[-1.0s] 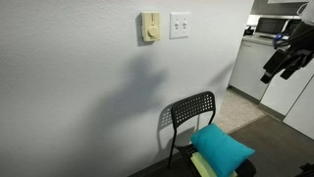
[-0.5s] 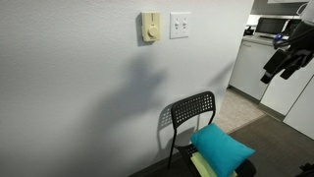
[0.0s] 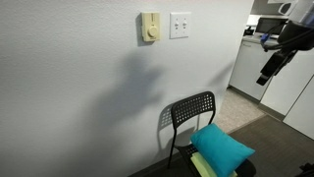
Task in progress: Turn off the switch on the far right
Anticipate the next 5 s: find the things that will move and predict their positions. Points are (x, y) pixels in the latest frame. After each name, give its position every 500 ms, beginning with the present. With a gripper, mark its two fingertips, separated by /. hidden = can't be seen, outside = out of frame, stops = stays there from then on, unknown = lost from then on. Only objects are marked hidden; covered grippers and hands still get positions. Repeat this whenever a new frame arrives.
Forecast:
black robot gripper: (260, 84)/(274, 74) (253, 77)/(264, 68) (246, 69)/(255, 63) (237, 61)/(244, 55) (219, 47)/(225, 42) (201, 34)/(206, 30) (192, 36)/(197, 32) (190, 39)/(195, 34) (188, 40)/(194, 35) (196, 40)/(200, 34) (209, 43)/(212, 35)

